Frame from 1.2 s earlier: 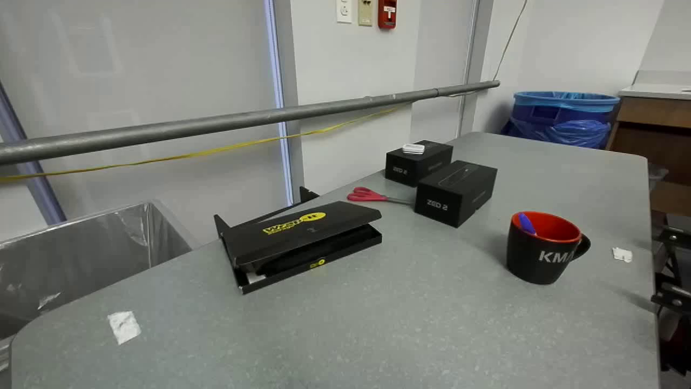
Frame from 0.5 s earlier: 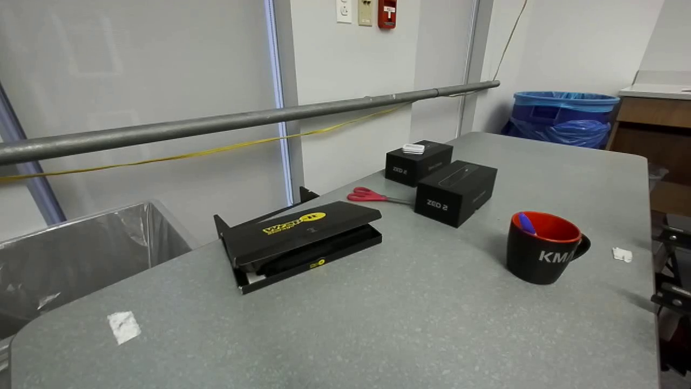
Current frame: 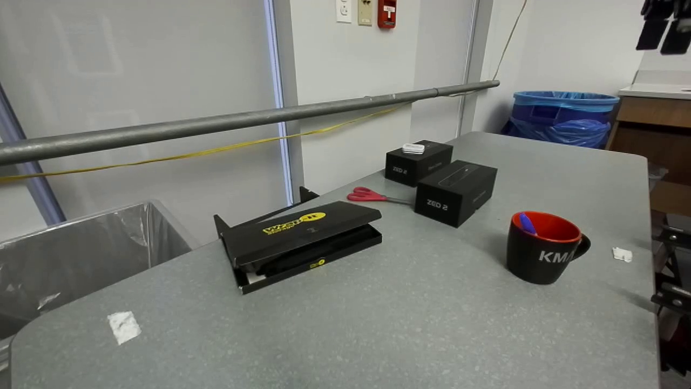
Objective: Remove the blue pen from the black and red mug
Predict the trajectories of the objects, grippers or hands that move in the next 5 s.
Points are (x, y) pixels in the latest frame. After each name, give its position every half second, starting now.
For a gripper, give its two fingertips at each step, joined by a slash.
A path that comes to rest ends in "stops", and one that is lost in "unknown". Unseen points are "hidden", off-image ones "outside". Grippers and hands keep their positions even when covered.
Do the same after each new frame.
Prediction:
blue-capped marker pen: (538, 241) (538, 241) (538, 241) (538, 241) (538, 241) (538, 241) (538, 241) (538, 241) (537, 236) (534, 215) (555, 201)
gripper: (647, 46)/(672, 51) (640, 68)/(675, 79) (621, 88)/(657, 101) (569, 154)/(607, 176) (543, 175)/(577, 200) (543, 178)/(580, 204) (540, 191)/(580, 222) (524, 206)/(557, 234) (524, 222)/(534, 231) (520, 211)/(525, 216) (553, 130)/(557, 134)

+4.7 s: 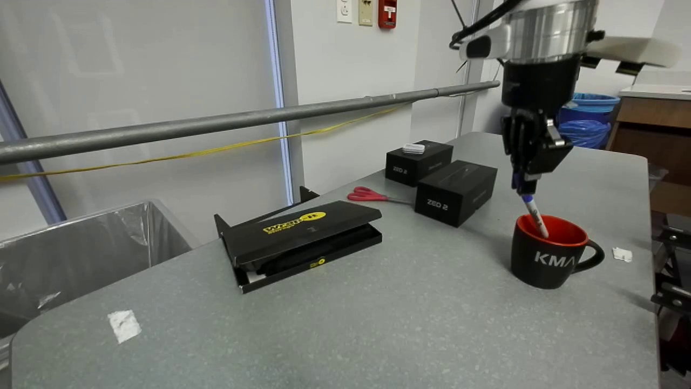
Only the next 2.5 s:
blue-capped marker pen: (533, 209) (566, 197) (593, 189) (578, 201) (563, 214) (555, 220)
gripper: (519, 186)/(524, 191) (568, 121)/(571, 124) (576, 174)/(577, 178) (550, 193)/(549, 198) (538, 176)/(534, 192) (536, 171)/(529, 189)

